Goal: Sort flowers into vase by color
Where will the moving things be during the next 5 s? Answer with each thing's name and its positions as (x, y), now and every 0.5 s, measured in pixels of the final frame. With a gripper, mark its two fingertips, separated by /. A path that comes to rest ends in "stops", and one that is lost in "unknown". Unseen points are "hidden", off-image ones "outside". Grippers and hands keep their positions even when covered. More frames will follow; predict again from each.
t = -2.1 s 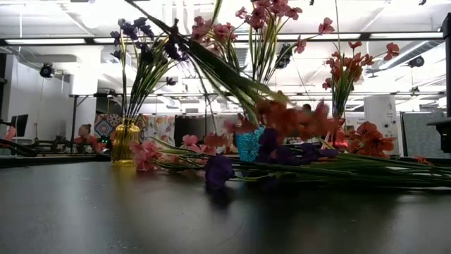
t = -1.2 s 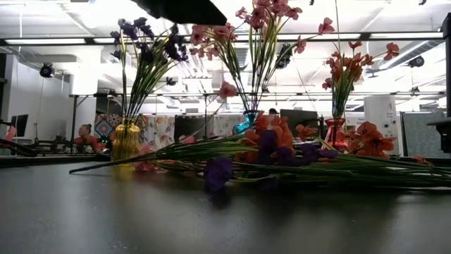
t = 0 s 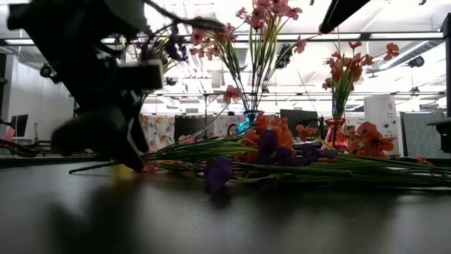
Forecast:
orange flower bunch: (218, 147) (220, 140) (225, 47) (202, 24) (187, 10) hidden (318, 21) (322, 20) (330, 17) (334, 16) (335, 16)
left gripper: (140, 170)/(147, 151) (143, 162)/(146, 154) (136, 83)/(140, 75) outside outside outside outside outside outside (191, 32)/(195, 28) (192, 34)/(195, 29)
right gripper: (320, 30)/(325, 34) (318, 30)/(323, 33) (317, 42)/(322, 46) outside outside outside (306, 16)/(311, 13) (311, 25)/(317, 23) (320, 41)/(327, 40) (326, 51)/(333, 51) (326, 52)/(334, 52)

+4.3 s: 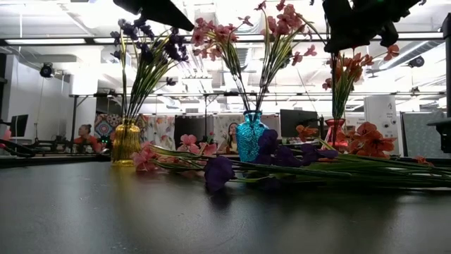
orange flower bunch: (334, 16) (335, 16) (336, 16) (337, 17) (337, 20) (336, 25) (335, 29) (335, 33) (337, 37) (341, 41) (343, 45)
left gripper: (191, 31)/(195, 27) (192, 33)/(195, 29) (192, 35)/(196, 30) (193, 35)/(197, 30) (194, 34)/(197, 30) (194, 34)/(198, 29) (194, 33)/(198, 29) (195, 33)/(198, 29) (195, 32)/(198, 27) (195, 31)/(198, 27) (173, 56)/(178, 52)
right gripper: (326, 50)/(333, 51) (326, 51)/(333, 52) (327, 52)/(334, 53) (328, 53)/(336, 53) (328, 54)/(336, 54) (325, 56)/(335, 57) (322, 57)/(333, 60) (317, 61)/(335, 64) (316, 72)/(339, 75) (328, 80)/(348, 87) (352, 89)/(367, 96)

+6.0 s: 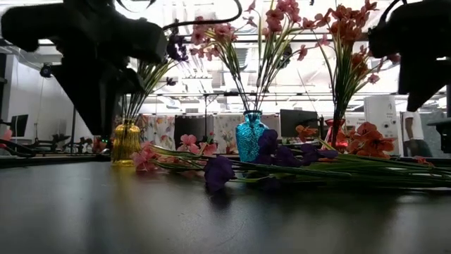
left gripper: (103, 139)/(110, 138) outside outside outside (32, 188)/(60, 159) (29, 179)/(54, 154) (17, 169)/(41, 148) (26, 136)/(50, 117) (25, 122)/(47, 99) (10, 137)/(27, 104) (61, 119)/(66, 113)
right gripper: (408, 110)/(413, 111) (382, 99)/(387, 101) (357, 89)/(362, 90) (276, 112)/(292, 116) (247, 142)/(253, 143) (279, 113)/(286, 116) (307, 97)/(314, 100) (361, 101)/(367, 103) (415, 116)/(422, 118) (444, 135)/(450, 140) (417, 176)/(445, 188)

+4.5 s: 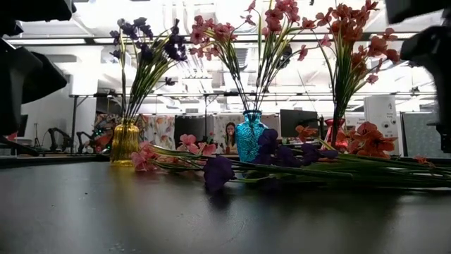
purple flower bunch: (310, 165) (308, 165) (310, 169) hidden hidden hidden (273, 11) (258, 16) (244, 21) (208, 16) (171, 8)
pink flower bunch: (197, 158) (197, 158) (199, 159) (187, 144) (176, 130) (163, 144) (150, 165) (144, 174) stops
left gripper: (10, 137)/(27, 104) (61, 119)/(66, 113) (54, 125)/(63, 118) (57, 93)/(67, 88) (60, 61)/(70, 58) outside outside outside outside outside outside
right gripper: (444, 135)/(450, 140) (417, 176)/(445, 188) (427, 174)/(440, 176) (404, 104)/(414, 106) (381, 35)/(388, 36) outside outside outside outside outside outside

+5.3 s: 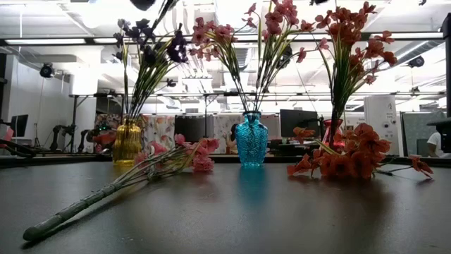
purple flower bunch: (166, 8) (188, 114) (180, 162) (158, 169) (150, 135) (142, 78) (134, 21) (133, 7) (138, 16) (138, 8) (120, 4)
pink flower bunch: (144, 174) (144, 174) (144, 174) hidden hidden hidden (168, 167) stops
left gripper: (142, 11)/(148, 8) (65, 115)/(90, 118) (34, 163)/(75, 169) (47, 169)/(79, 165) (68, 143)/(88, 136) (87, 99)/(98, 94) (106, 56)/(109, 52) (131, 5)/(133, 3) (145, 18)/(148, 12) (144, 2)/(147, 0) outside
right gripper: outside (271, 8)/(275, 21) (268, 9)/(273, 23) (265, 11)/(270, 26) (265, 12)/(270, 28) (265, 12)/(271, 28) (266, 12)/(272, 28) (254, 8)/(261, 19) (253, 9)/(261, 19) (250, 18)/(260, 25) (250, 27)/(260, 33)

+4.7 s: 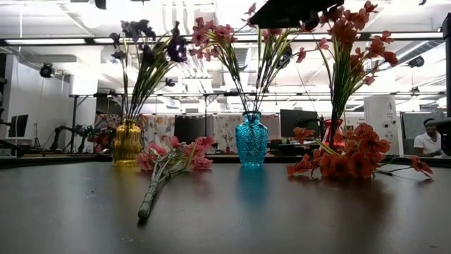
purple flower bunch: (131, 4) (113, 4) (109, 8) (123, 18) (128, 28) (130, 39) (140, 54) (143, 57) (147, 60) (147, 62) (147, 64)
left gripper: outside outside (108, 0)/(111, 0) (125, 28)/(127, 23) (127, 54)/(129, 48) (130, 70)/(133, 66) (137, 80)/(139, 76) (139, 85)/(142, 81) (141, 89)/(143, 84) (139, 91)/(141, 87) (140, 96)/(143, 91)
right gripper: (249, 22)/(259, 28) (251, 31)/(261, 37) (251, 32)/(261, 38) (254, 37)/(264, 44) stops

